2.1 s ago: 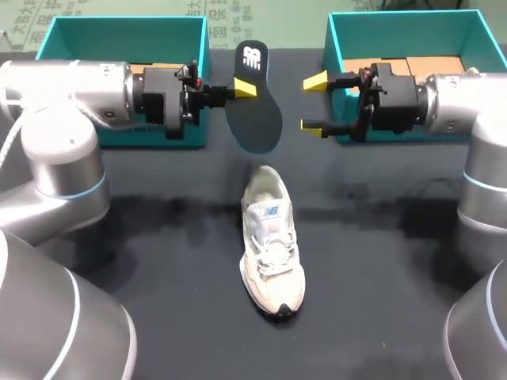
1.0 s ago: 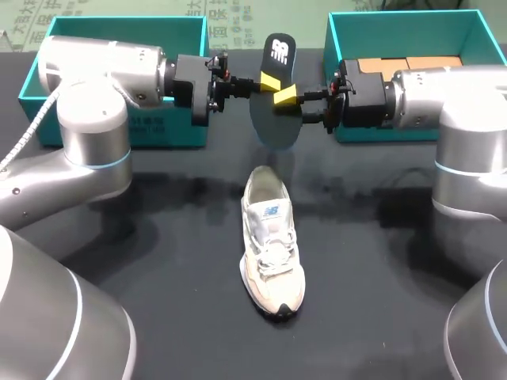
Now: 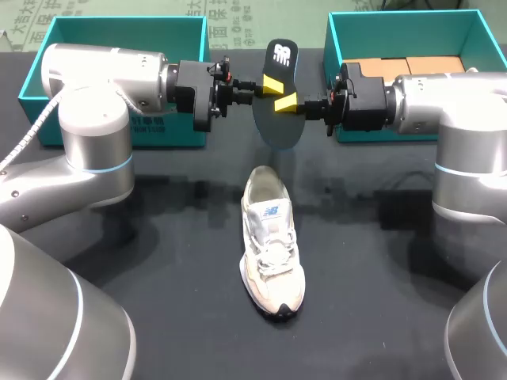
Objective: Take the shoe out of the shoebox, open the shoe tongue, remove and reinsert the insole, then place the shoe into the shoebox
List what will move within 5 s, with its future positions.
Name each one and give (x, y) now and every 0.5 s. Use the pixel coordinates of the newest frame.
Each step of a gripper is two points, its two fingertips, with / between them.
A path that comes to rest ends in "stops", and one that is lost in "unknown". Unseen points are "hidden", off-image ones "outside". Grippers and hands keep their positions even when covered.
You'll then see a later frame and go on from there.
black insole: (280, 98) (284, 104) (284, 102) (282, 110) (283, 111) (287, 108) (286, 109) (279, 116) (274, 120) (271, 128) (271, 132)
robot's left gripper: (283, 89)/(282, 94) (253, 91)/(242, 125) (248, 94)/(223, 129) (224, 116)/(195, 155) (229, 124)/(202, 165) (237, 155)/(220, 197) (226, 156)/(216, 197) (229, 164)/(221, 202) (226, 176)/(220, 212) (230, 179)/(225, 214) (237, 180)/(233, 215)
robot's right gripper: (276, 104)/(276, 107) (281, 117)/(281, 119) (282, 113)/(282, 116) (278, 123)/(279, 125) (279, 124)/(280, 126) (283, 127)/(283, 128) (281, 127)/(281, 128) (274, 134)/(275, 134) (269, 137)/(270, 137) (268, 145)/(268, 146) (268, 152)/(268, 152)

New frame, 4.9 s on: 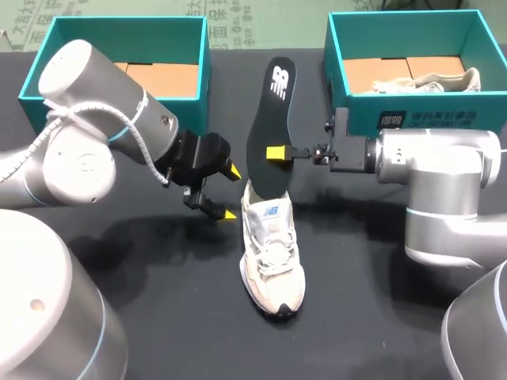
black insole: (272, 132) (270, 133) (270, 132) (273, 142) (273, 151) (271, 161) (269, 171) (268, 180) stops
robot's left gripper: (237, 180)/(233, 215) (240, 183)/(237, 217) (244, 185)/(239, 220) stops
robot's right gripper: (267, 151)/(268, 151) (266, 152)/(267, 152) (264, 151)/(265, 151) (266, 160)/(266, 159) (267, 167)/(267, 166) (266, 179)/(266, 178) (267, 194)/(267, 193) (266, 202)/(267, 202) (265, 201)/(265, 200) (263, 199)/(264, 196) (261, 188)/(262, 185)

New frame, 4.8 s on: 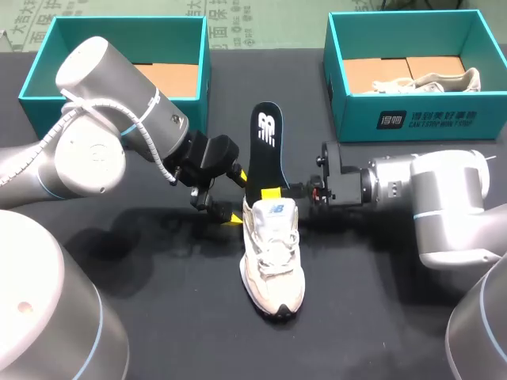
black insole: (266, 177) (267, 178) (269, 187) (270, 204) (269, 204) (269, 210) (269, 221) (269, 226) (270, 230) (272, 239) (272, 239)
robot's right gripper: (262, 194)/(262, 191) (261, 177)/(261, 173) (263, 183)/(263, 183) (263, 204)/(263, 204) (259, 193)/(259, 190) (261, 179)/(261, 178) (261, 202)/(261, 202) (257, 193)/(258, 190) (261, 181)/(261, 180) (261, 202)/(261, 202) (258, 183)/(260, 180)

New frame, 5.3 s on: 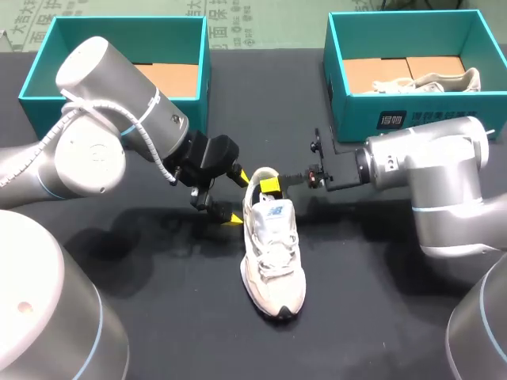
robot's left gripper: (246, 187)/(240, 220) (246, 187)/(240, 220) (240, 181)/(232, 215) (224, 174)/(212, 208) (201, 159)/(179, 191) (181, 142)/(155, 170) (157, 122)/(126, 148) (157, 122)/(126, 148) (126, 118)/(90, 141) stops
robot's right gripper: (261, 185)/(261, 185) (259, 198)/(259, 197) (260, 181)/(264, 178) (274, 169)/(279, 166) (284, 149)/(293, 147) (294, 133)/(306, 133) (291, 130)/(292, 130) (288, 136)/(289, 135) (257, 168)/(259, 168) (248, 175)/(249, 175) (255, 195)/(256, 195)

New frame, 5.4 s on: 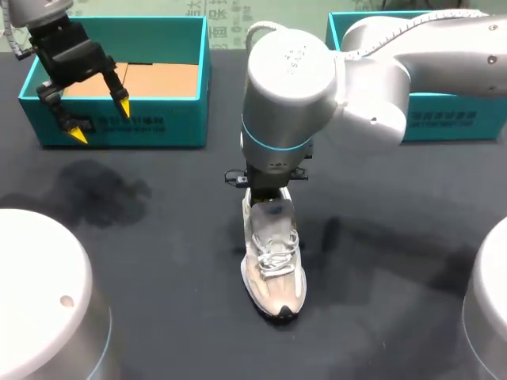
robot's right gripper: (260, 198)/(261, 198) (265, 204)/(266, 204) (263, 208)/(264, 208) (266, 206)/(267, 206) (263, 205)/(264, 205) (263, 219)/(265, 219) (262, 211)/(263, 211) (267, 203)/(273, 202) (261, 215)/(283, 211) (250, 221)/(292, 214) (250, 225)/(293, 219)

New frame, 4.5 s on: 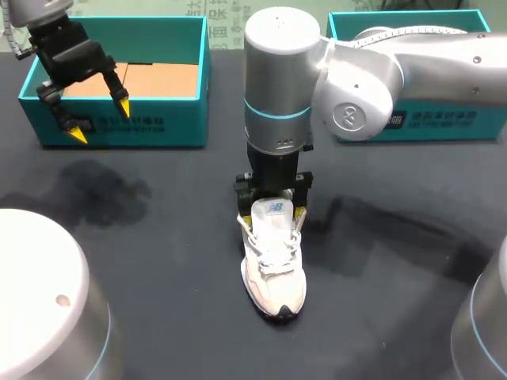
robot's right gripper: (250, 221)/(292, 214) (250, 225)/(293, 219) (247, 227)/(290, 221) (245, 223)/(288, 217) (243, 218)/(286, 212) (244, 221)/(288, 216) (246, 226)/(291, 221) (247, 237)/(296, 230) (263, 237)/(284, 234) (265, 228)/(282, 226) (260, 225)/(276, 223)

